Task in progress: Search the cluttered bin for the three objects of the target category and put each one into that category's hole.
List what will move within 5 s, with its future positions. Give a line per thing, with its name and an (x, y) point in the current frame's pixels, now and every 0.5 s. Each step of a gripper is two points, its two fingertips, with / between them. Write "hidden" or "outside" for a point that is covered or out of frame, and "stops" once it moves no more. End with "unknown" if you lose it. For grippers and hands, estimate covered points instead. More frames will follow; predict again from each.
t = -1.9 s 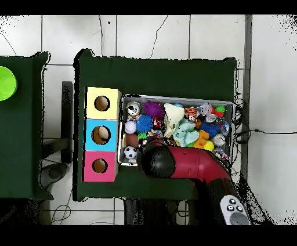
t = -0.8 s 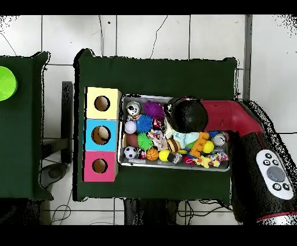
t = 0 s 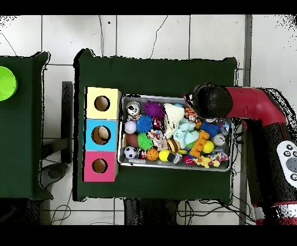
gripper: (193, 94)/(202, 89) (196, 86)/(205, 82) (196, 87)/(205, 83) (194, 97)/(203, 92) (196, 99)/(204, 95) (198, 102)/(207, 99) (189, 105)/(198, 102) (183, 106)/(191, 103) (180, 107)/(188, 104) (180, 108)/(188, 104) (182, 106)/(190, 102)

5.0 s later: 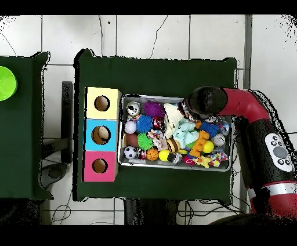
gripper: (182, 106)/(190, 102) (183, 104)/(191, 99) (188, 106)/(196, 101) (194, 111)/(201, 106) (194, 113)/(202, 109) (189, 114)/(197, 110) (185, 116)/(192, 112) (188, 115)/(189, 115) (184, 118)/(185, 117) (157, 121)/(158, 120) (117, 122)/(117, 121)

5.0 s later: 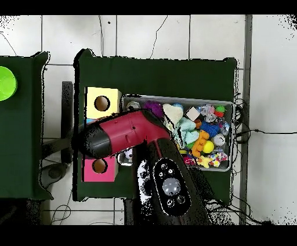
gripper: (112, 121)/(113, 121) (109, 134)/(110, 133) (113, 148)/(114, 148) (103, 164)/(103, 164) (93, 168)/(94, 168) (94, 167)/(95, 167) (94, 167)/(95, 167) (95, 167)/(96, 166) (102, 159)/(103, 159) stops

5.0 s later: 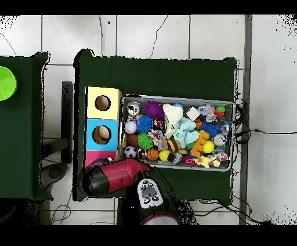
gripper: (104, 160)/(105, 159) (99, 164)/(106, 159) (104, 160)/(105, 160) (105, 160)/(105, 160) (104, 161)/(105, 161) (98, 165)/(106, 161) (98, 165)/(106, 161) (104, 161)/(104, 161) (99, 165)/(104, 162) (97, 166)/(105, 161) (97, 166)/(105, 161)

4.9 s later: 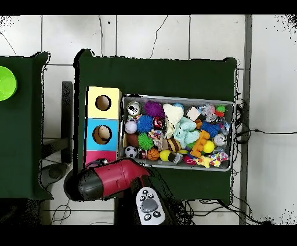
gripper: (97, 166)/(105, 161) (104, 161)/(113, 156) (123, 148)/(123, 148) (129, 137)/(134, 135) (149, 124)/(159, 120) (173, 118)/(182, 113) (191, 121)/(199, 115) (205, 124)/(212, 116) (213, 128)/(219, 120) (203, 134)/(209, 126) (197, 139)/(202, 131)

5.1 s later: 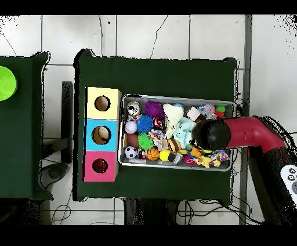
gripper: (197, 139)/(202, 131) (200, 140)/(204, 132) (200, 141)/(204, 133) (199, 144)/(203, 136) (197, 150)/(201, 142) (196, 154)/(200, 146) (198, 155)/(201, 147) (198, 156)/(202, 148) (205, 158)/(208, 150) (211, 161)/(215, 153) (212, 162)/(215, 154)

